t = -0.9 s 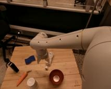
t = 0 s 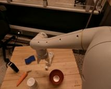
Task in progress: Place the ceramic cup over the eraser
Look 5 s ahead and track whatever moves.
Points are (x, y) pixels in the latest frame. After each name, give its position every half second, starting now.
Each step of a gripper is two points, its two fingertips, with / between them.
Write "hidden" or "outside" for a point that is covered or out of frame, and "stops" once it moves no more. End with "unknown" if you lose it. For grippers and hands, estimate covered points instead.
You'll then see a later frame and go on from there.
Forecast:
white ceramic cup: (32, 84) (32, 84) (32, 84) (32, 84) (32, 84) (32, 84) (33, 84) (30, 81) (23, 70) (13, 59) (7, 55)
robot's right gripper: (38, 62)/(50, 61) (38, 62)/(50, 61) (38, 62)/(50, 61) (31, 68)/(43, 65) (26, 80)/(38, 74) (24, 84)/(36, 76) (27, 84)/(38, 77) (30, 82)/(33, 80) (23, 69)/(24, 68) (13, 53)/(14, 53) (6, 52)/(7, 52)

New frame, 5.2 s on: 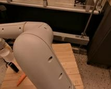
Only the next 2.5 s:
white ceramic cup: (7, 55) (8, 59) (9, 62) (9, 63) (10, 64) (12, 63)
robot's right gripper: (7, 53)/(8, 53) (9, 56)/(10, 55) (9, 58)/(10, 58) (8, 61)/(11, 58) (5, 64)/(16, 57) (4, 65)/(18, 57)

